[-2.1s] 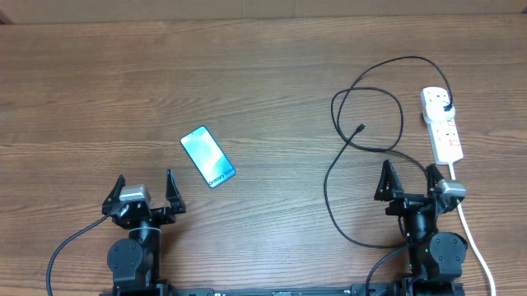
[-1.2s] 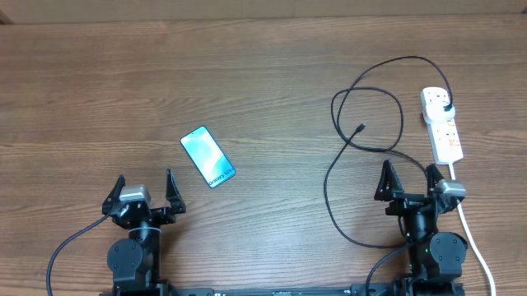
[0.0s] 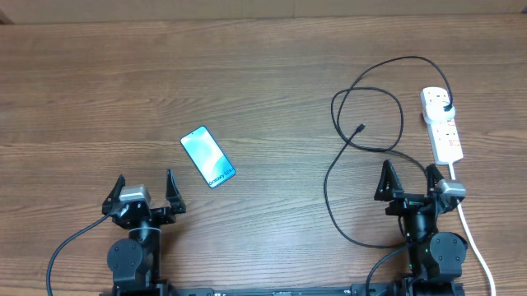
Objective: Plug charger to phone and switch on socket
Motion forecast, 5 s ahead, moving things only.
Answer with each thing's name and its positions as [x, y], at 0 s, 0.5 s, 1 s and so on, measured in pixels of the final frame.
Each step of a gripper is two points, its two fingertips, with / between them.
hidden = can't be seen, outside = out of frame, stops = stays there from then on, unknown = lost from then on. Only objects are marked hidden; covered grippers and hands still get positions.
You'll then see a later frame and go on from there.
robot's left gripper: [124, 178]/[168, 171] [124, 178]/[168, 171] [124, 178]/[168, 171] [124, 178]/[168, 171] [125, 177]/[169, 171] [131, 176]/[174, 172] [133, 171]/[177, 167] [149, 143]/[191, 139] [184, 138]/[222, 134] [172, 157]/[210, 143] [160, 140]/[200, 123]

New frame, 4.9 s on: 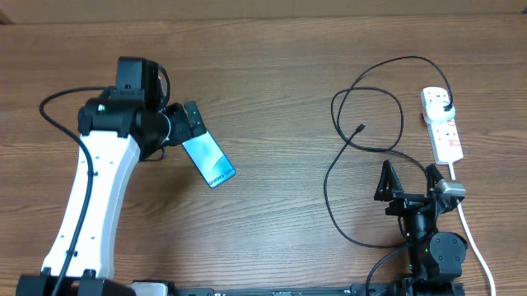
robot's left gripper: [161, 143]/[200, 126] [164, 145]/[203, 127] [171, 150]/[207, 131] [175, 157]/[209, 137] [175, 157]/[209, 136] [175, 157]/[209, 136] [177, 159]/[211, 139] [193, 155]/[223, 131] [194, 164]/[224, 141] [192, 168]/[221, 146] [191, 167]/[221, 145]

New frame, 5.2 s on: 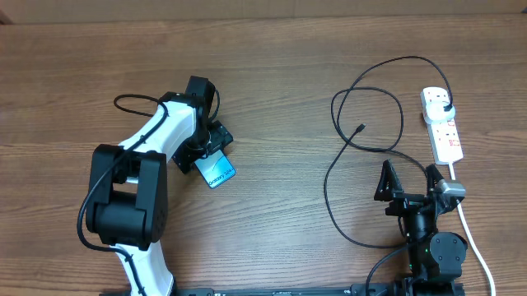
Galaxy phone with blue screen: [207, 156] [207, 156] [208, 159] [208, 161] [211, 164] [219, 164] [230, 167] [231, 169] stops
robot's left gripper: [192, 168]/[222, 147] [193, 168]/[222, 148] [194, 166]/[220, 150] [196, 166]/[221, 153] [199, 168]/[225, 155] [209, 167]/[235, 155] [226, 175]/[251, 162] [226, 178]/[248, 162] [223, 177]/[243, 159] stops

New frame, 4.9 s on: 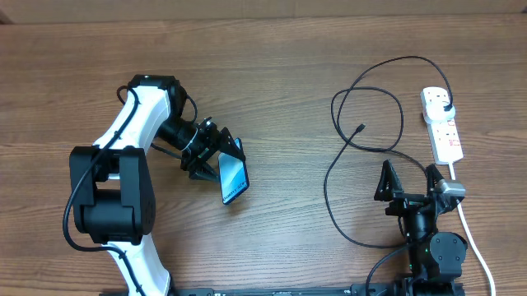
Galaxy phone with blue screen: [233, 171] [233, 171] [234, 171] [235, 172] [236, 173] [236, 173] [236, 171] [239, 162] [243, 156] [245, 152] [245, 152]
robot's left gripper: [223, 178]/[243, 159] [224, 178]/[243, 159] [225, 178]/[245, 159] [226, 180]/[245, 160] [226, 180]/[245, 160] [226, 180]/[245, 160] [227, 179]/[246, 158] [230, 167]/[247, 146] [235, 159]/[250, 136] stops
robot's right gripper: [386, 162]/[426, 165] [386, 162]/[426, 165] [386, 162]/[426, 165] [380, 163]/[419, 163] [375, 165]/[372, 169] [380, 168]/[395, 185] [348, 153]/[367, 175] [266, 155]/[294, 167] [247, 164]/[279, 175] [234, 153]/[264, 161] [232, 150]/[255, 154]

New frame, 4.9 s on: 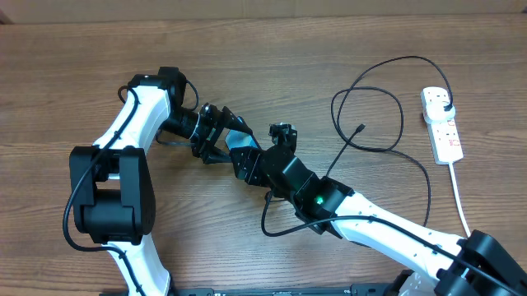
Galaxy phone with blue screen: [245, 152] [245, 152] [246, 152] [245, 151] [274, 146] [329, 137] [328, 140] [295, 143] [262, 158] [251, 169] [248, 161]
robot's left gripper: [236, 157]/[250, 133] [236, 157]/[250, 133] [236, 157]/[250, 133] [234, 159]/[251, 129] [224, 152]/[245, 123] [187, 144]/[211, 136] [134, 190]/[175, 179] [193, 181]/[194, 149] [233, 166]/[233, 132] [236, 164]/[237, 137] [244, 163]/[246, 145]
robot's right gripper: [233, 151]/[257, 155] [234, 150]/[249, 152] [238, 150]/[247, 151] [245, 151]/[245, 151] [279, 144]/[279, 144] [336, 140]/[336, 140] [336, 150]/[336, 150] [301, 149]/[301, 149] [272, 162]/[272, 162] [260, 172]/[260, 172] [254, 165]/[254, 165]

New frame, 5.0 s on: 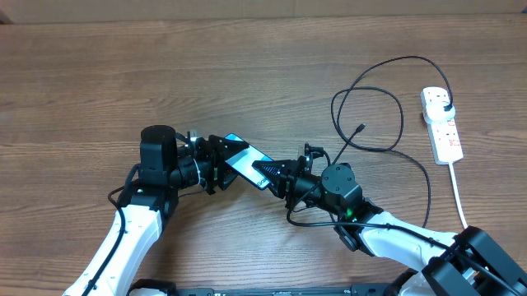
Galaxy phone with blue screen: [248, 161] [246, 162] [244, 162] [242, 163] [241, 159] [257, 151] [266, 146] [266, 146] [267, 147] [265, 142] [257, 126]
black charger cable: [380, 146] [380, 146] [380, 146] [380, 146] [380, 146] [380, 146] [380, 146] [380, 146] [380, 146] [379, 149] [376, 158]
robot's left gripper: [244, 163]/[246, 145] [244, 160]/[245, 149] [244, 156]/[244, 152] [242, 157]/[242, 156] [234, 154]/[234, 154] [265, 137]/[265, 137] [268, 139]/[268, 139] [268, 139]/[268, 139] [269, 140]/[269, 140] [271, 133]/[271, 133] [257, 113]/[257, 113]
robot's right gripper: [254, 165]/[254, 165] [250, 168]/[250, 168] [250, 165]/[250, 165] [249, 165]/[252, 174] [298, 152]/[310, 163] [343, 108]/[360, 120] [347, 130]/[360, 138] [346, 134]/[353, 138] [348, 133]/[348, 133] [346, 120]/[346, 120] [318, 169]/[318, 169]

